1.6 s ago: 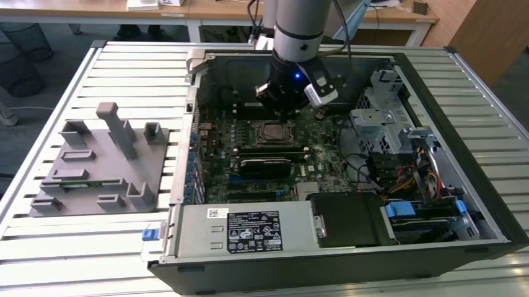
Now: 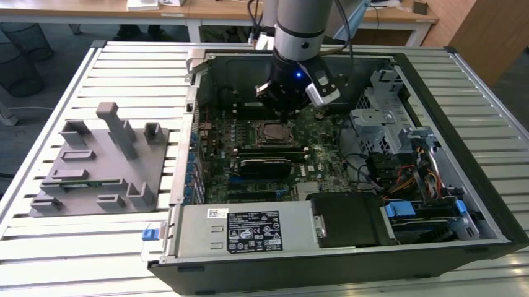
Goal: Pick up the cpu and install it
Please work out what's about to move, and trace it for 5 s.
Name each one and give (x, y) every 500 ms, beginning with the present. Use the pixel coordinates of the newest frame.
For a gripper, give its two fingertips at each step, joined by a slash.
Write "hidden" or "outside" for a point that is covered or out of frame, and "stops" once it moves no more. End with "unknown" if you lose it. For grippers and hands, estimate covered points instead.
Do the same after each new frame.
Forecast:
gripper: (282, 128)/(282, 128) (282, 128)/(282, 128) (283, 132)/(283, 132) (284, 136)/(283, 136) (282, 136)/(282, 136) (282, 138)/(282, 138) (283, 141)/(283, 141) (283, 143)/(283, 143) (279, 144)/(279, 144) (276, 146)/(276, 146) (271, 148)/(271, 148)

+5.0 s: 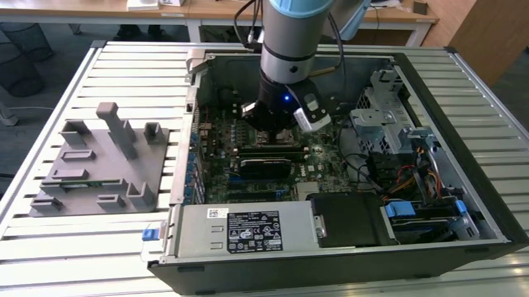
gripper: (271, 148)/(271, 148) (271, 149)/(270, 149) (269, 149)/(269, 149) (267, 150)/(266, 150) (266, 152)/(266, 152) (265, 152)/(265, 152) (264, 153)/(264, 153) stops

